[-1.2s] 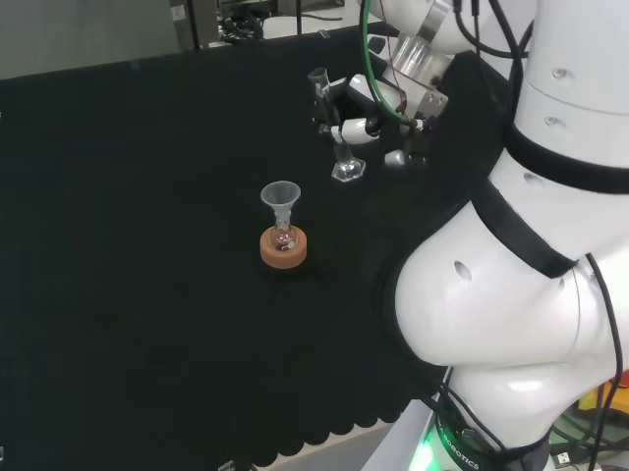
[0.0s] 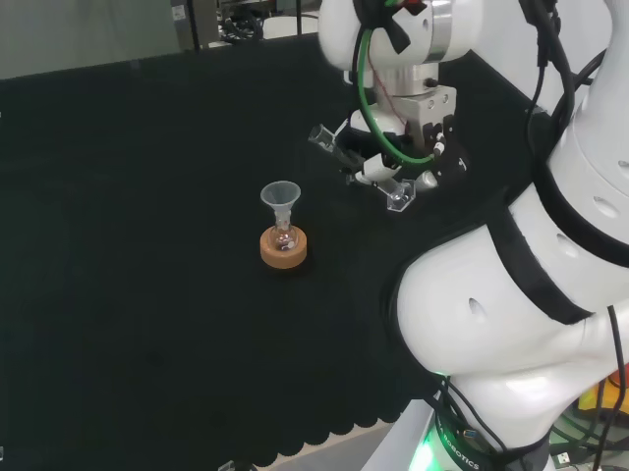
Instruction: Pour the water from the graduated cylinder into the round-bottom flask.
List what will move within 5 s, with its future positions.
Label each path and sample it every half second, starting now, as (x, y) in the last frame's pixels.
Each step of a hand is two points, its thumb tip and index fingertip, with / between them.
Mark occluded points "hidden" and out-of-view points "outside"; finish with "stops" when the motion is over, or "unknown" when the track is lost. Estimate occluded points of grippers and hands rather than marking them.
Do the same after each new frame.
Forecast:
clear graduated cylinder: (360, 166) (357, 177) (355, 182) (349, 175) (350, 176) (353, 179) (356, 183) (355, 181) (354, 179) stops
robot hand: (349, 179)/(343, 149) (345, 191)/(337, 163) (344, 197)/(333, 171) (337, 191)/(327, 166) (338, 192)/(328, 167) (341, 196)/(329, 171) stops

